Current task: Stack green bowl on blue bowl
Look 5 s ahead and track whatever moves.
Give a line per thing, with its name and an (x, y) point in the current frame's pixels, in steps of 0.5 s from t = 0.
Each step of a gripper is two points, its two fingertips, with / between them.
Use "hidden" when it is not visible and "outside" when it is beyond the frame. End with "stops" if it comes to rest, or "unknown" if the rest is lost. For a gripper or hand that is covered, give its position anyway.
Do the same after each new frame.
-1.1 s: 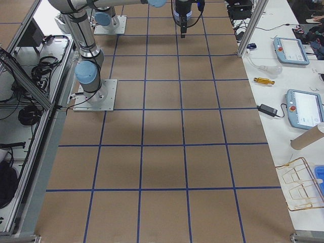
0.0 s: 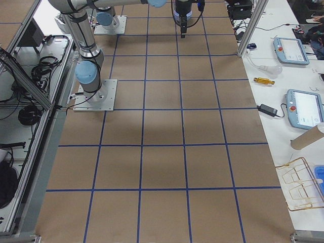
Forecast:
robot's left gripper: outside outside outside outside outside outside outside outside outside outside (177, 4)/(176, 4)

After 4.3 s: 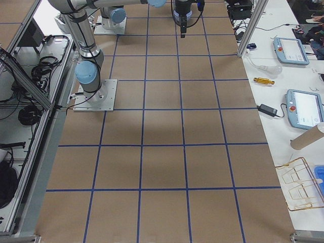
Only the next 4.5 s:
robot's left gripper: outside (176, 1)/(175, 1) (177, 7)/(176, 7) (177, 10)/(176, 10) (180, 8)/(174, 9) outside outside outside outside outside

